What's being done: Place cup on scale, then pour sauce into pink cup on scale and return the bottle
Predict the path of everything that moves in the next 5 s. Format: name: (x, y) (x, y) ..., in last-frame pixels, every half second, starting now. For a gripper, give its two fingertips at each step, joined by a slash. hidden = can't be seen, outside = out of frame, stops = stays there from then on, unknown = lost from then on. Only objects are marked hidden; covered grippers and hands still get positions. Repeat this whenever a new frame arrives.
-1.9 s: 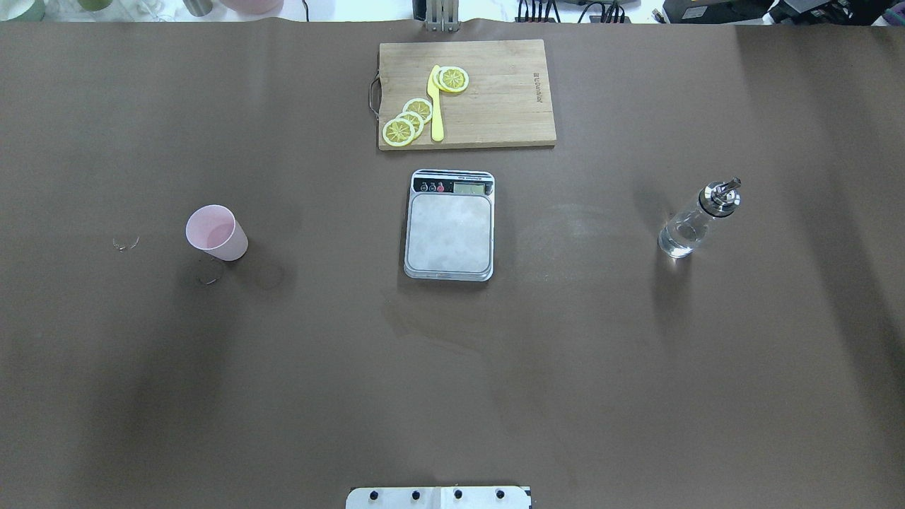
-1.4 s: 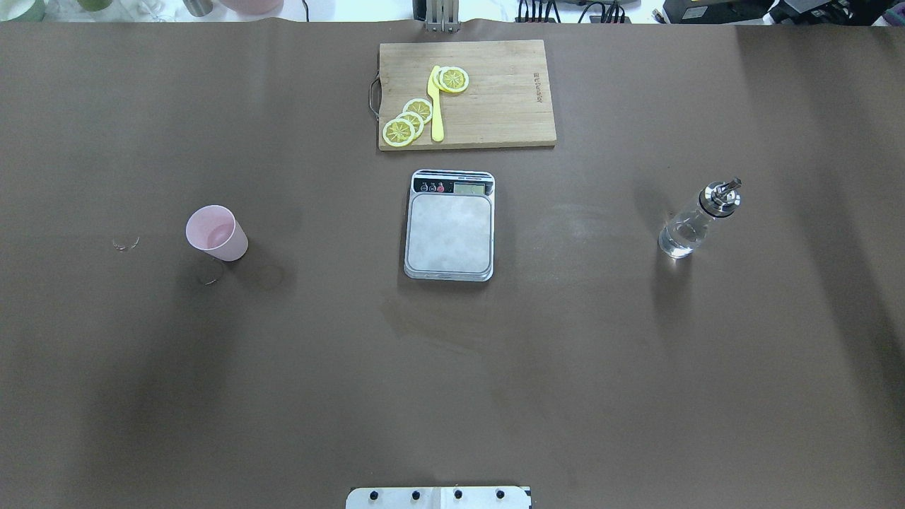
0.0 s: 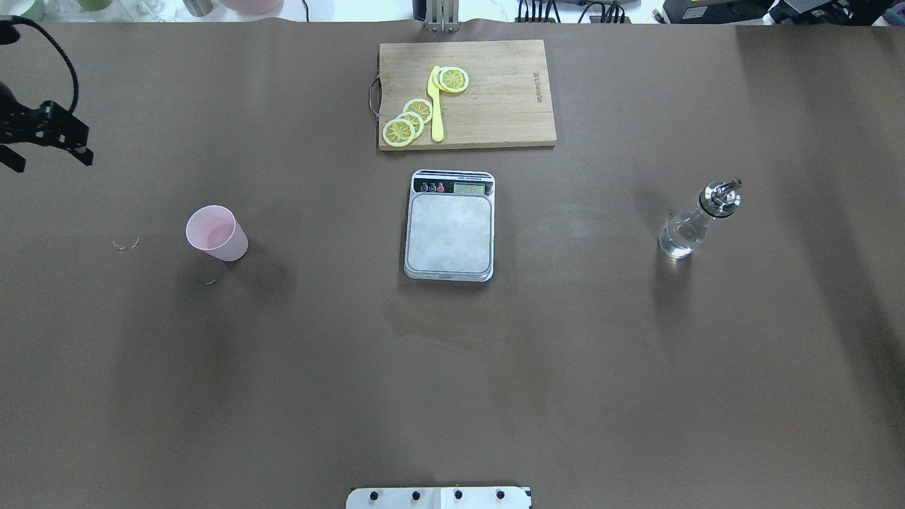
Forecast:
pink cup: (216, 232) (216, 232) (216, 232) (216, 232) (216, 232) (216, 232) (216, 232) (216, 232) (219, 230) (249, 216) (278, 201)
clear glass bottle with metal spout: (699, 219) (699, 219) (699, 219) (699, 219) (699, 219) (699, 219) (699, 219) (699, 219) (699, 217) (708, 198) (716, 179)
robot's left gripper: (22, 167)/(86, 161) (103, 193)/(162, 182) (143, 210)/(196, 200) (158, 215)/(203, 207) (169, 217)/(210, 210) (179, 219)/(215, 213) (178, 223)/(215, 217) (173, 232)/(210, 226) (188, 240)/(208, 237) (201, 237)/(203, 237) (227, 219)/(229, 219)
robot's right gripper: outside outside (815, 220)/(879, 233) (746, 243)/(805, 250) (709, 236)/(763, 234) (687, 225)/(740, 219) (672, 229)/(723, 221) (669, 229)/(719, 220) (674, 224)/(721, 216) (663, 212)/(699, 205) (680, 197)/(718, 187)

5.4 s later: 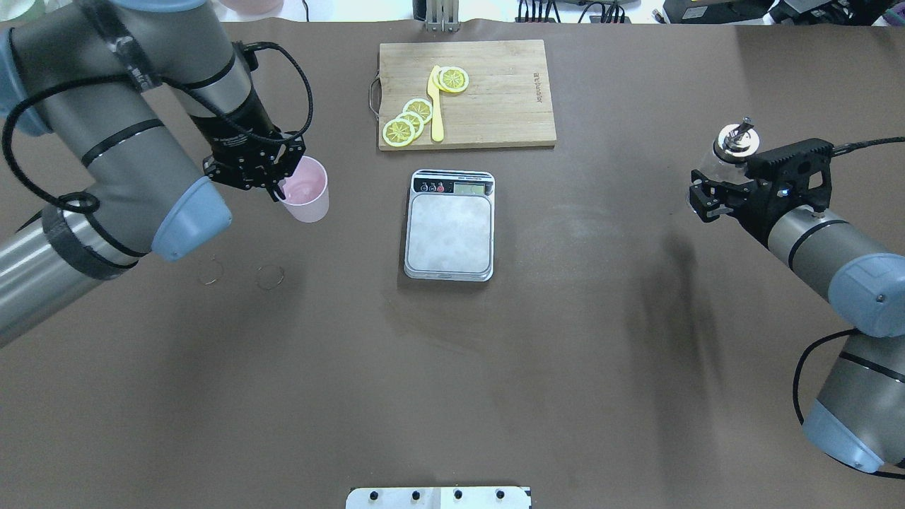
pink cup: (304, 188) (368, 185) (433, 183) (447, 187) (451, 192) stops
clear glass bottle with metal spout: (724, 163) (699, 133) (673, 103) (652, 104) (631, 112) (611, 120) (601, 138) (591, 156) (582, 157) (578, 157) (571, 156)
robot's left gripper: (277, 197)/(279, 196) (367, 183)/(369, 182) (417, 187)/(419, 186) (435, 202)/(436, 201) (435, 206)/(439, 205) (411, 203)/(452, 181) (363, 199)/(416, 173) (273, 174)/(329, 152) (144, 140)/(203, 130) (17, 131)/(79, 131) outside
robot's right gripper: (693, 174)/(733, 162) (679, 140)/(720, 122) (653, 119)/(693, 98) (619, 117)/(656, 92) (605, 126)/(640, 99) (601, 130)/(636, 104) (590, 147)/(621, 118) (579, 166)/(602, 135) (572, 167)/(593, 136) (568, 167)/(588, 135) (565, 170)/(584, 137)

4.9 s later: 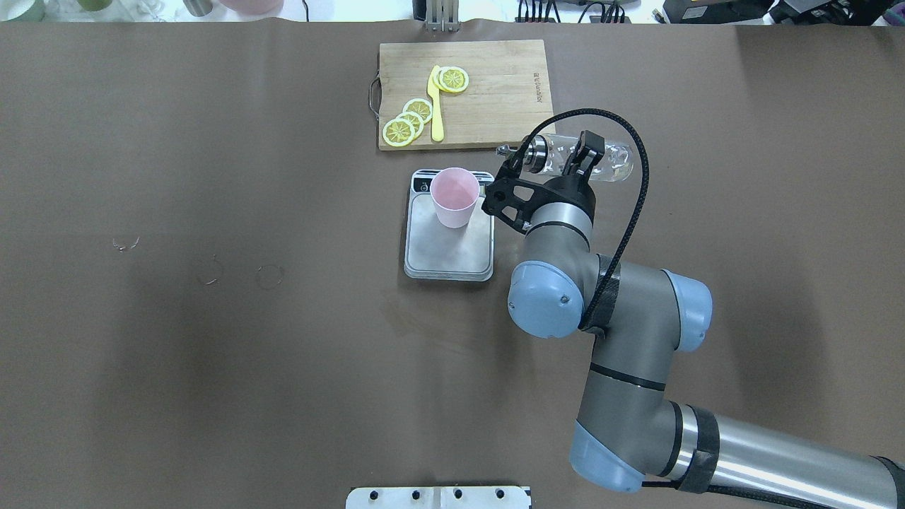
clear glass bottle with metal spout: (574, 157) (560, 154) (546, 152) (542, 155) (548, 154) (553, 151) (554, 148) (556, 146) (582, 133) (607, 120) (644, 123)
robot's right gripper: (565, 169)/(584, 137) (560, 169)/(577, 137) (540, 162)/(552, 130) (539, 165)/(545, 133) (545, 165)/(547, 133) (554, 163)/(552, 132) (554, 159)/(551, 128) (547, 159)/(548, 127) (541, 159)/(552, 126) (580, 136)/(598, 102) (632, 131)/(662, 98)

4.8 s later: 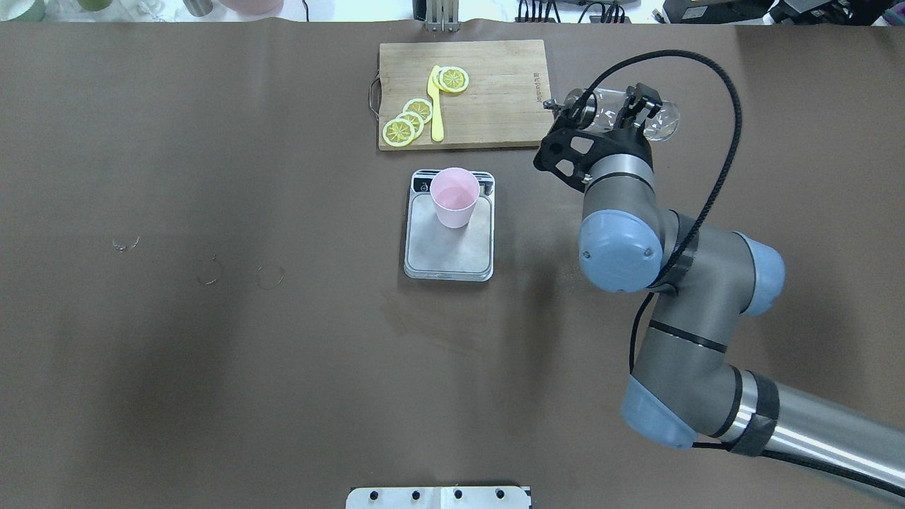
clear glass bottle with metal spout: (621, 113) (671, 135) (721, 152) (770, 161) (796, 169) (797, 177) (793, 187) (792, 192) (792, 196) stops
robot's right gripper: (607, 127)/(631, 92) (657, 145)/(694, 117) (707, 166)/(750, 146) (763, 175)/(807, 160) (770, 182)/(812, 172) (774, 178)/(814, 174) (767, 185)/(805, 182) (767, 191)/(804, 188) stops

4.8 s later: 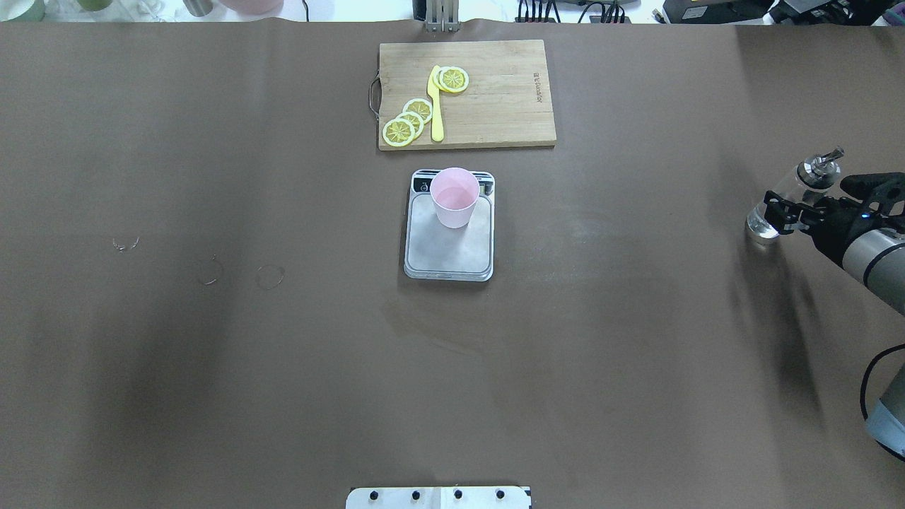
robot's right gripper: (767, 195)/(803, 192) (767, 195)/(803, 193) (760, 197)/(811, 193) (757, 200)/(807, 196) (769, 217)/(818, 213) (779, 230)/(827, 226) (789, 253)/(834, 250) (798, 272)/(841, 271) (788, 258)/(835, 261) (773, 182)/(826, 192) (816, 113)/(875, 130)

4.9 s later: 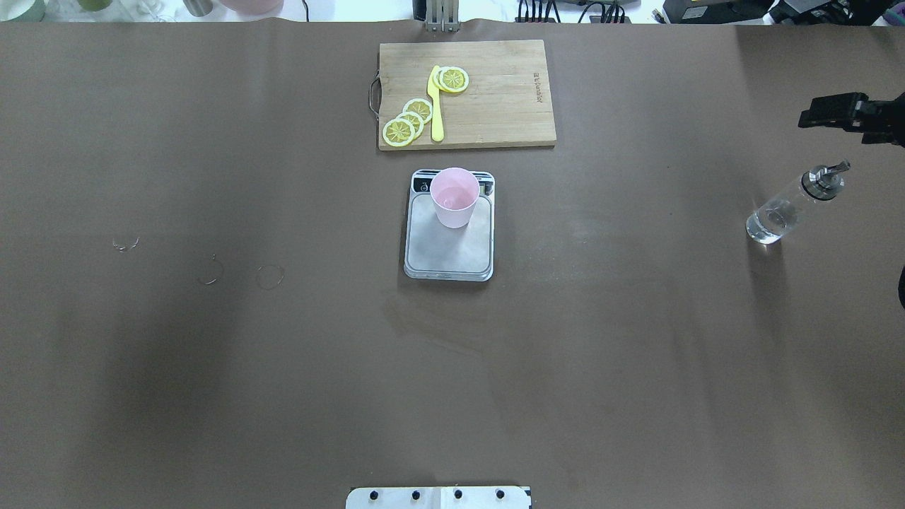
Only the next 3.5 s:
robot's right gripper: (804, 122)/(862, 137) (884, 86)/outside outside outside outside outside outside outside

